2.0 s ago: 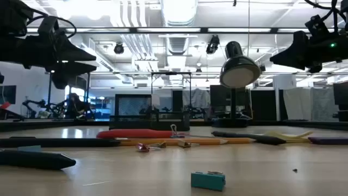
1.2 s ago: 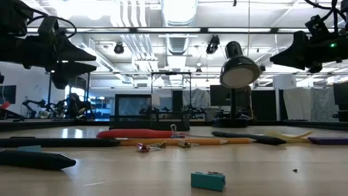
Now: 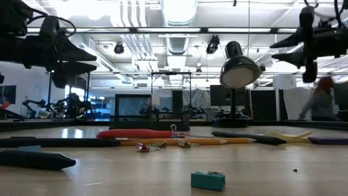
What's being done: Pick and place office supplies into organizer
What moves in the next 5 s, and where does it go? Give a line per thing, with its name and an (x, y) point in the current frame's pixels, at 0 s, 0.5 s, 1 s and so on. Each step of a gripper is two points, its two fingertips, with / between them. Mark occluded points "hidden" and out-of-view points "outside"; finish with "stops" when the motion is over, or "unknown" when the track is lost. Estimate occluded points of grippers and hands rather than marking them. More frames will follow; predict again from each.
purple sticky note pad: (332, 140) (332, 140) (332, 140) (332, 140) (332, 140) (332, 140) (332, 140) (325, 124) (302, 94) (259, 110) (216, 127)
robot's left gripper: (95, 68)/(95, 61) (88, 25)/(85, 14) (93, 32)/(91, 20) (99, 36)/(97, 25) (102, 45)/(101, 34) stops
robot's right gripper: (268, 51)/(269, 58) (261, 47)/(262, 55) (309, 58)/(310, 65) (343, 79)/(328, 83) outside/(330, 111) outside/(344, 133) outside/(335, 145) outside (267, 68)/(266, 69) (194, 92)/(194, 92) (209, 95)/(209, 98)

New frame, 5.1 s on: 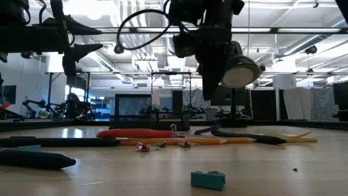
purple sticky note pad: (207, 130) (207, 130) (207, 130) (207, 131) (187, 109) (154, 88) (136, 106) (136, 117) (136, 123) (136, 123) hidden
robot's left gripper: (103, 46)/(102, 36) (103, 44)/(101, 33) (104, 50)/(102, 39) (104, 50)/(102, 39) (104, 49)/(102, 39) (103, 48)/(101, 37) (92, 43)/(89, 32) (90, 47)/(87, 37) (89, 46)/(86, 36) (88, 47)/(84, 37) (86, 47)/(82, 36)
robot's right gripper: (207, 99)/(207, 102) (203, 120)/(210, 119) (204, 129)/(212, 128) (208, 136)/(214, 134) (194, 119)/(195, 119) (150, 86)/(151, 86) (131, 108)/(133, 108) (136, 113)/(139, 112) (141, 87)/(148, 88) (138, 86)/(141, 88) (129, 111)/(132, 113)

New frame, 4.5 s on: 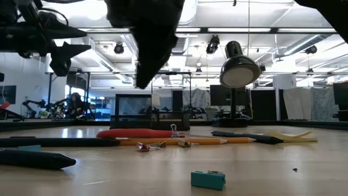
red-handled scissors: (148, 134) (148, 133) (148, 132) (147, 132) (145, 133) (149, 133) (145, 126) (137, 93) (136, 65) (134, 63) (132, 84)
robot's left gripper: (88, 47)/(84, 37) (86, 47)/(82, 36) (87, 50)/(82, 40) (87, 50)/(82, 39) (87, 50)/(82, 39) (87, 49)/(82, 39) (87, 49)/(82, 38) (87, 48)/(82, 38) (87, 49)/(82, 39) (90, 55)/(87, 46) (90, 48)/(87, 40)
robot's right gripper: (138, 86)/(141, 88) (129, 111)/(132, 113) (125, 128)/(127, 126) (120, 124)/(123, 124) (127, 135)/(130, 134) (130, 143)/(131, 141) (116, 116)/(120, 117) (114, 74)/(116, 74) (135, 32)/(136, 33) (127, 51)/(128, 51) (125, 73)/(126, 73)

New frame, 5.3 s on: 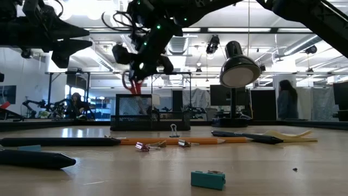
red-handled scissors: (136, 91) (130, 96) (122, 96) stops
black pen: (249, 137) (249, 137) (249, 137) (249, 137) (249, 137) (249, 137) (249, 137) (249, 137) (218, 115) (175, 92) (143, 89)
robot's left gripper: (90, 43)/(87, 35) (90, 38)/(87, 29) (90, 39)/(87, 31) (86, 50)/(82, 40) (85, 49)/(81, 39) (85, 49)/(81, 39) (86, 51)/(82, 41) (86, 51)/(82, 41) stops
robot's right gripper: (129, 81)/(134, 82) (124, 58)/(136, 62) (183, 65)/(189, 66) (209, 67)/(216, 71) (222, 110)/(240, 110) (223, 100)/(243, 104) (220, 129)/(240, 131) (219, 142)/(231, 140) (223, 144)/(224, 144) (151, 49)/(152, 50) (128, 62)/(129, 62)

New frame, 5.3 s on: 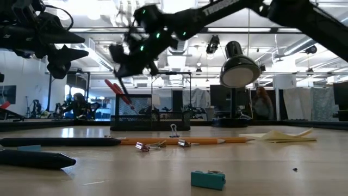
black pen: (123, 88) (131, 99) (134, 106) stops
robot's left gripper: (86, 55)/(82, 45) (87, 56)/(83, 46) (87, 55)/(83, 45) (87, 56)/(83, 47) (87, 56)/(83, 47) (87, 49)/(81, 38) (112, 10)/outside (178, 16)/(174, 5) (218, 54)/(218, 50) (231, 87)/(231, 85) (250, 120)/(251, 118)
robot's right gripper: (117, 78)/(117, 78) (126, 90)/(127, 91) (126, 72)/(137, 74) (223, 104)/(230, 104) (258, 118)/(281, 120) (275, 122)/(294, 123) (267, 118)/(284, 120) (274, 126)/(289, 129) (266, 126)/(280, 132) (267, 133)/(278, 137) (255, 126)/(265, 132)

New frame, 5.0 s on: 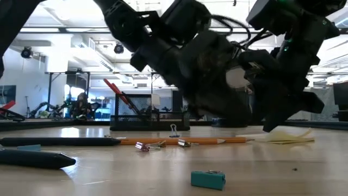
yellow sticky note pad: (279, 137) (281, 137) (283, 138) (284, 138) (282, 139) (274, 139) (261, 139) (247, 139) (249, 139) stops
orange pencil: (198, 140) (198, 140) (198, 140) (198, 140) (198, 140) (192, 140) (182, 140) (172, 140) stops
robot's left gripper: (250, 120)/(251, 118) (260, 87)/(261, 85) (257, 121)/(259, 120) (254, 141)/(255, 140) (253, 142)/(254, 142) (253, 139)/(255, 138) (222, 115)/(223, 115) (208, 127)/(208, 127) (211, 146)/(211, 146) (215, 143)/(215, 143) (215, 144)/(215, 143)
robot's right gripper: (255, 126)/(265, 132) (247, 115)/(257, 123) (267, 123)/(278, 127) (272, 134)/(283, 138) (268, 136)/(275, 140) (265, 137)/(265, 137) (246, 105)/(246, 105) (273, 113)/(278, 115) (252, 107)/(263, 115) (246, 145)/(256, 147) (248, 143)/(249, 143)

